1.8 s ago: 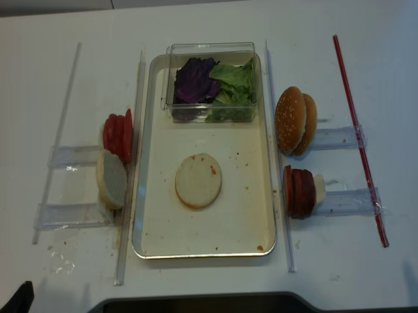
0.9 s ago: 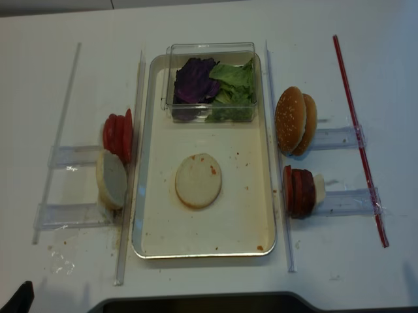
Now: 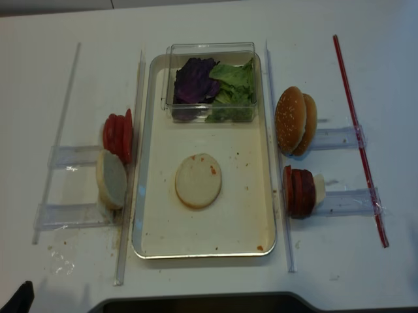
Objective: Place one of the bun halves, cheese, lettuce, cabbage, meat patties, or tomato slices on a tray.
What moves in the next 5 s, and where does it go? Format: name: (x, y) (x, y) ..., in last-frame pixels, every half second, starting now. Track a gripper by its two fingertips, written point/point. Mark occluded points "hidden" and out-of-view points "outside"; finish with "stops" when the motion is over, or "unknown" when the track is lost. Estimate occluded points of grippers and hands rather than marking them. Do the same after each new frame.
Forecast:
right gripper: outside outside outside outside (303, 41)/(315, 28) (265, 47)/(274, 34) (244, 57)/(252, 44) (235, 72)/(245, 57) (231, 85)/(242, 67) (231, 93)/(242, 76) (231, 100)/(242, 81)

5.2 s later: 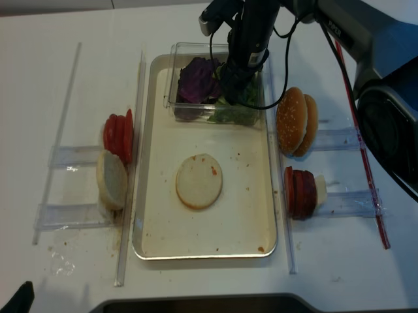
green lettuce leaf: (235, 85) (237, 84) (238, 74) (237, 61) (234, 38) (228, 57) (222, 77) (217, 101) (212, 126) (208, 150) (204, 166)
right gripper: (232, 103)/(242, 83) (237, 93)/(241, 86) (238, 79)/(240, 75) (237, 61)/(240, 56) (237, 37)/(239, 33) (235, 54)/(238, 49) (234, 70)/(236, 66) (227, 96)/(230, 91) (219, 124)/(221, 119) (211, 149)/(214, 145) (208, 163)/(210, 159)

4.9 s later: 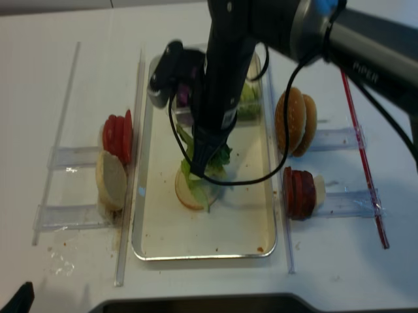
green lettuce leaf: (204, 164) (202, 172) (201, 178) (201, 181) stops
right gripper: (208, 161)/(211, 156) (205, 170)/(208, 165) (204, 176)/(207, 172) (201, 182)/(208, 168) (197, 187)/(209, 163) (193, 177)/(211, 149) (193, 153)/(212, 124) (192, 128)/(213, 99) (232, 90)/(254, 64) (277, 51)/(299, 27) (336, 25)/(359, 3)

